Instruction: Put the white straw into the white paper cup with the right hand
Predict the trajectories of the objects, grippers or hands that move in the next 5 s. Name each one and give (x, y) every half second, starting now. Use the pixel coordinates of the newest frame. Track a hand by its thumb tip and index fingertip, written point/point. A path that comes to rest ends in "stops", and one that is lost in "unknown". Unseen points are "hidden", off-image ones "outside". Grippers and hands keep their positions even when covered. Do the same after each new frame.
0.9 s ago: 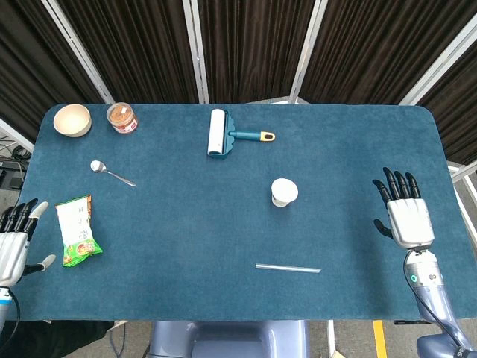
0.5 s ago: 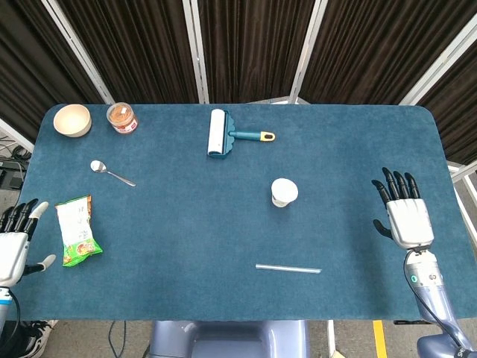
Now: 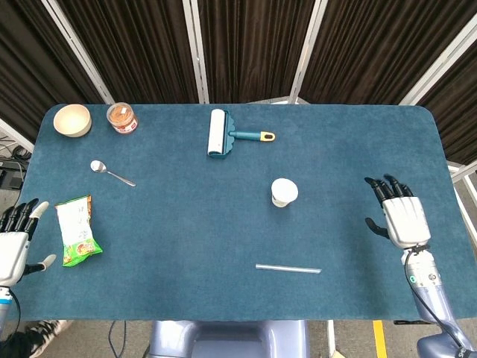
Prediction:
white straw: (288, 268) (288, 268) (288, 268) (288, 268) (288, 268) (288, 268) (288, 267) (287, 263) (286, 237) (284, 190) (275, 167)
right robot hand: (366, 219)/(365, 178) (334, 244)/(332, 224) (311, 264)/(310, 250) (302, 273)/(301, 261) (290, 275)/(290, 264) (284, 273)/(284, 265) (282, 271)/(281, 264) (280, 267)/(279, 260) (281, 242)/(279, 235) (280, 193)/(280, 185) (272, 166)/(273, 159)

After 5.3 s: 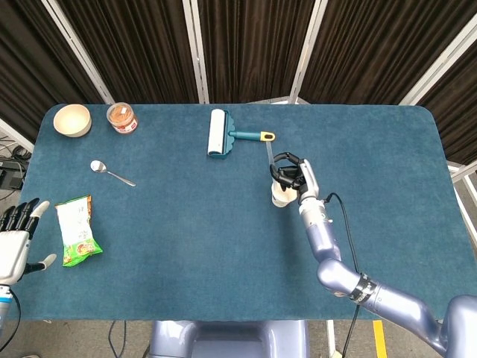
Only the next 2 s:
white straw: (274, 169) (282, 169) (274, 180) stops
right robot hand: (271, 167)/(272, 160) (282, 167)/(283, 161) (280, 175)/(285, 169) (284, 174)/(290, 167) (314, 189)/(320, 151)

